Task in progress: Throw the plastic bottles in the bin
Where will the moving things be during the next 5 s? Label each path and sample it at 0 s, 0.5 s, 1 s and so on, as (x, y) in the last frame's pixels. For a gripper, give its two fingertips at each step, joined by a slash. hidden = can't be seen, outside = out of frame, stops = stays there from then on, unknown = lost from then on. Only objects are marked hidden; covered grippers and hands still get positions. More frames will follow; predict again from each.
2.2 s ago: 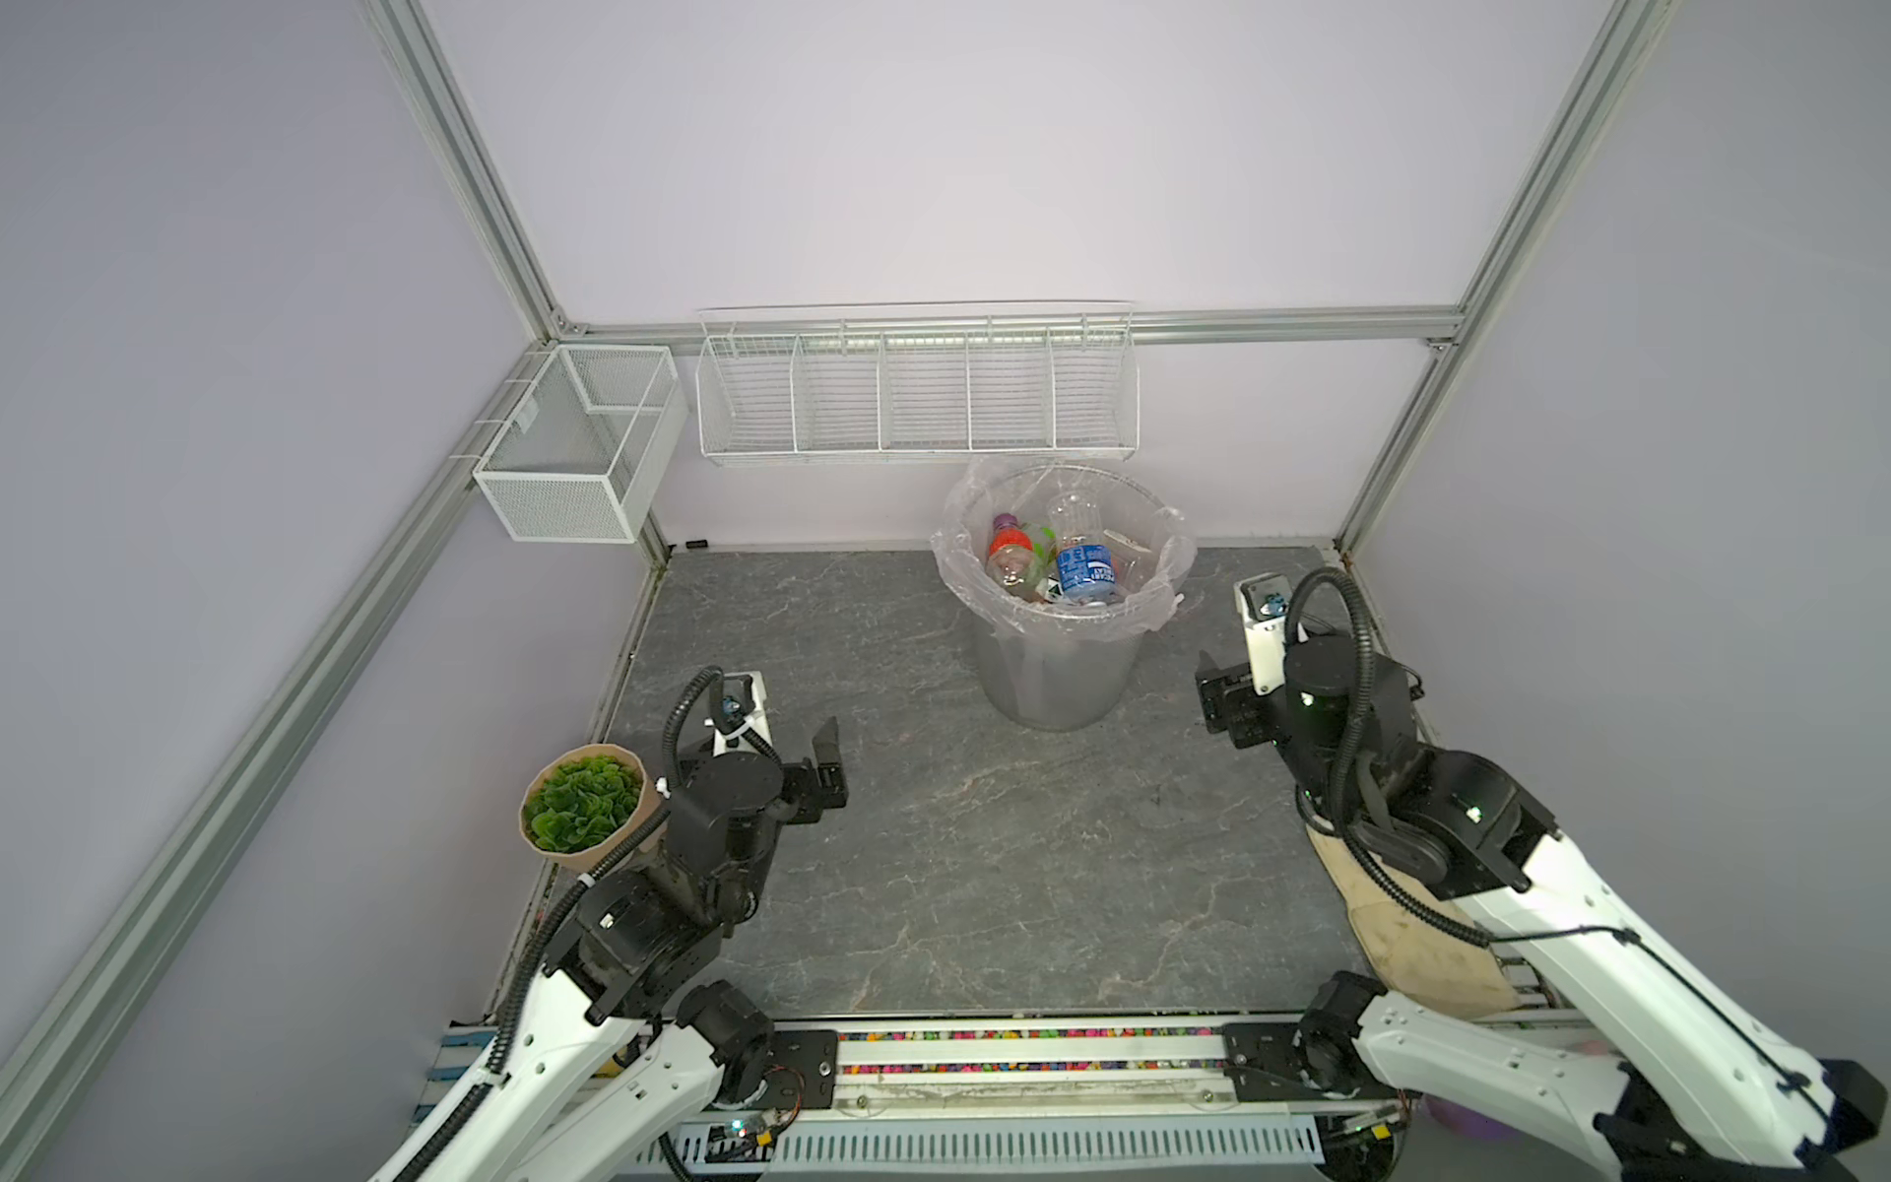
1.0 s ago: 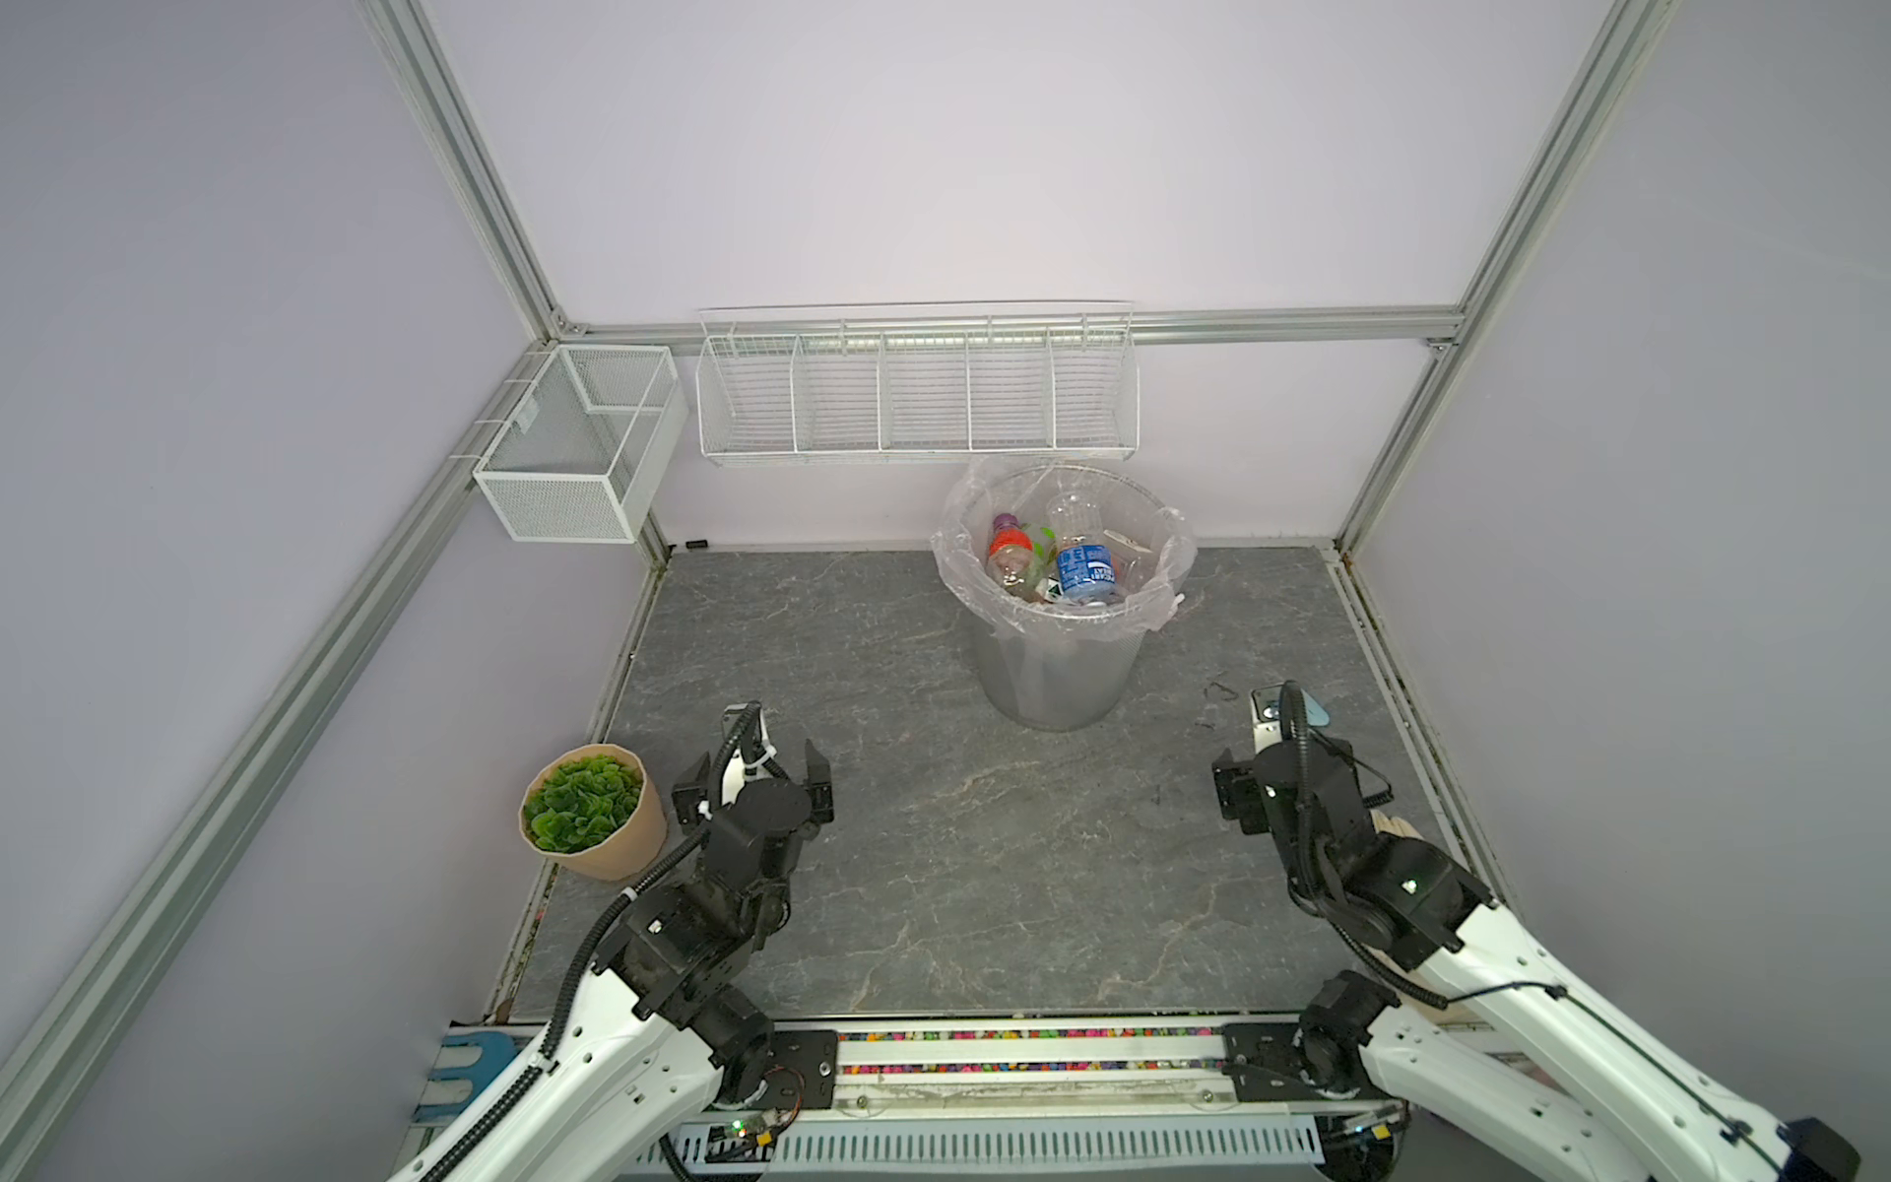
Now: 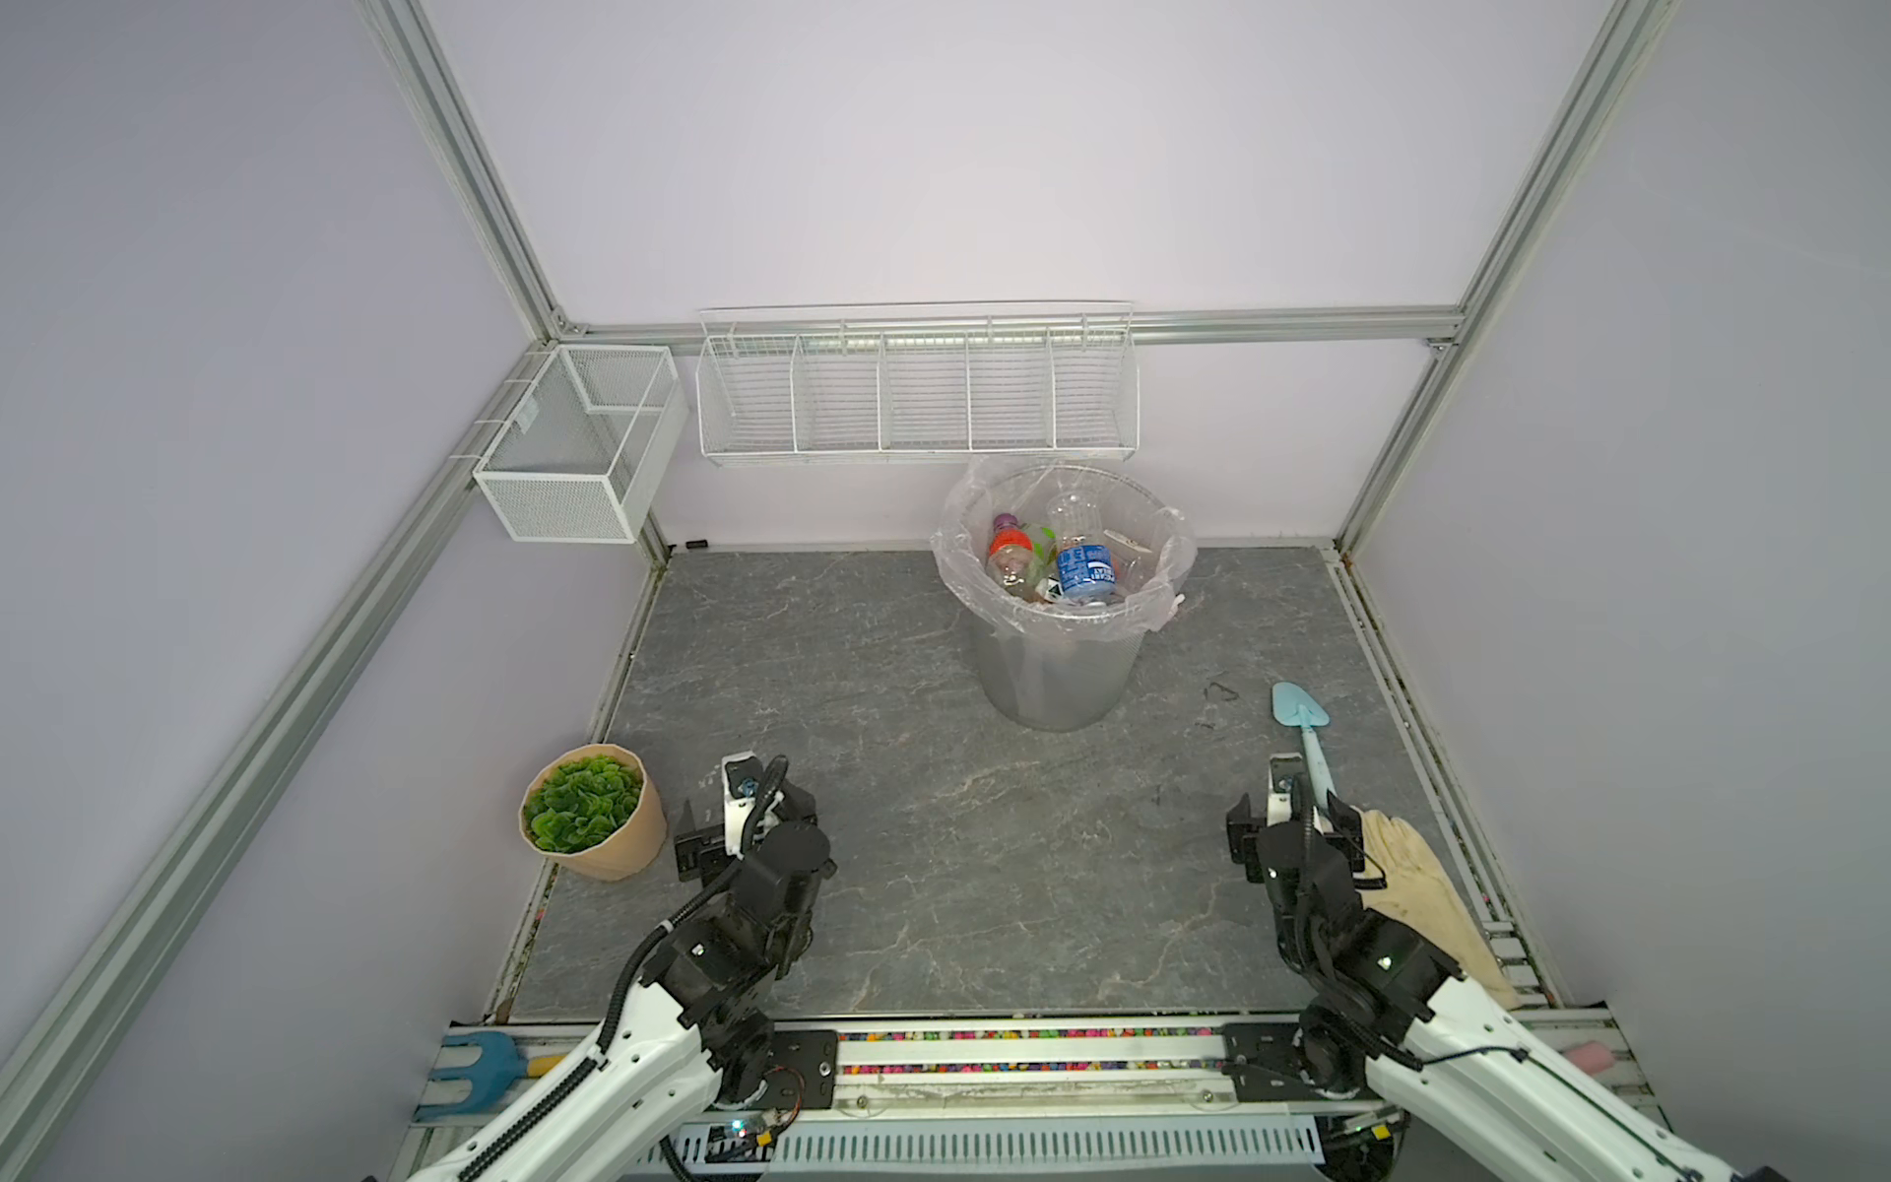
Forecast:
robot's left gripper: (691, 804)/(778, 783) (683, 804)/(771, 777) (671, 805)/(758, 774) (668, 803)/(755, 772) (668, 798)/(754, 765) (666, 797)/(750, 763) (669, 791)/(752, 759) (671, 784)/(752, 753) (674, 778)/(754, 748) (680, 766)/(758, 737) (677, 759)/(755, 728)
robot's right gripper: (1247, 797)/(1325, 795) (1259, 789)/(1339, 793) (1266, 785)/(1346, 792) (1271, 773)/(1350, 783) (1263, 770)/(1341, 778) (1261, 759)/(1336, 768) (1249, 756)/(1323, 762) (1252, 747)/(1326, 754) (1246, 743)/(1318, 749) stops

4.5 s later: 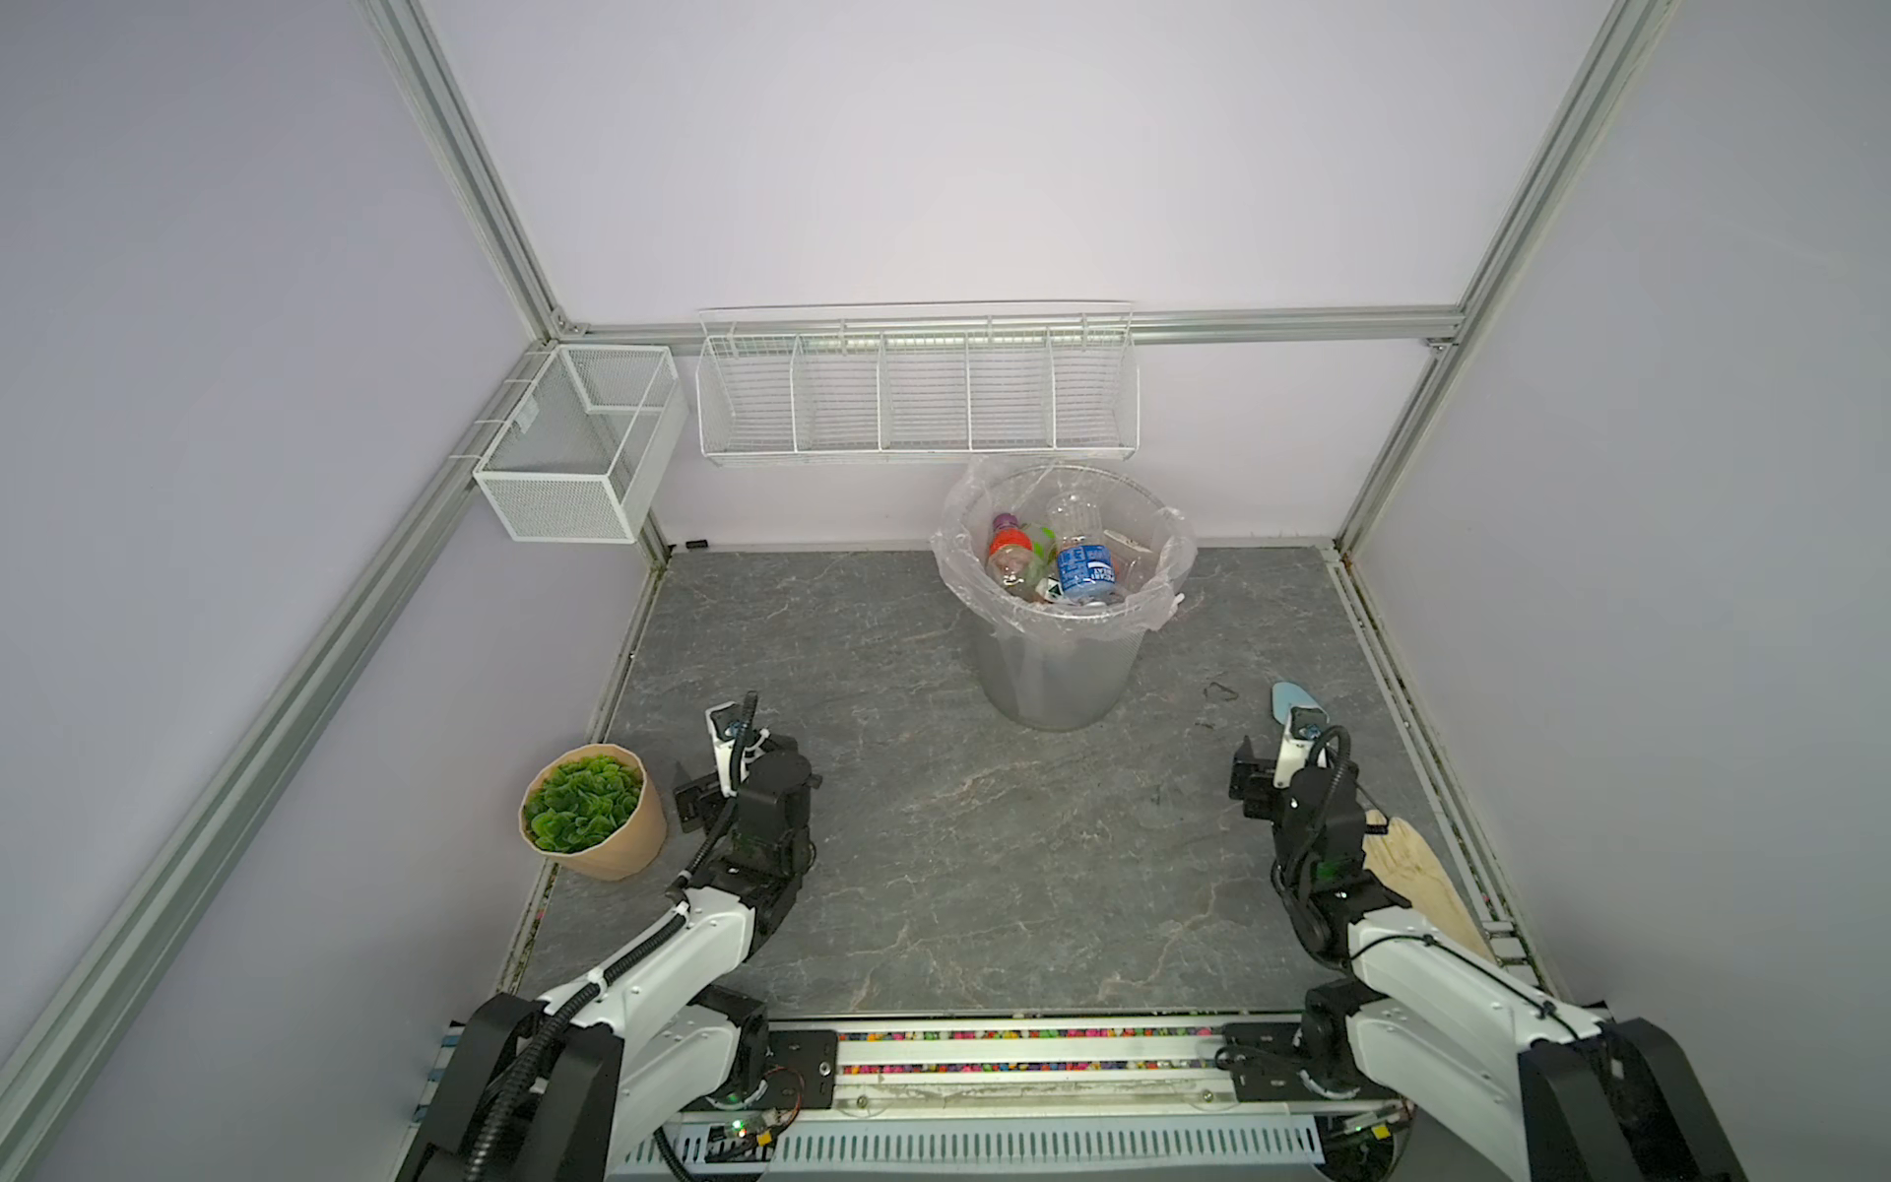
robot's left gripper: (680, 766)/(758, 737) (677, 759)/(755, 728) (674, 754)/(751, 722) (658, 752)/(734, 715) (652, 769)/(727, 731) (649, 763)/(724, 723) (652, 763)/(725, 725) (679, 759)/(750, 730) (710, 736)/(787, 720) (710, 693)/(787, 678) (708, 709)/(783, 694)
robot's right gripper: (1245, 739)/(1318, 746) (1242, 734)/(1314, 740) (1233, 720)/(1303, 724) (1236, 710)/(1306, 715) (1246, 716)/(1318, 722) (1247, 721)/(1318, 728) (1224, 727)/(1292, 726) (1223, 723)/(1291, 721) (1227, 710)/(1296, 710) stops

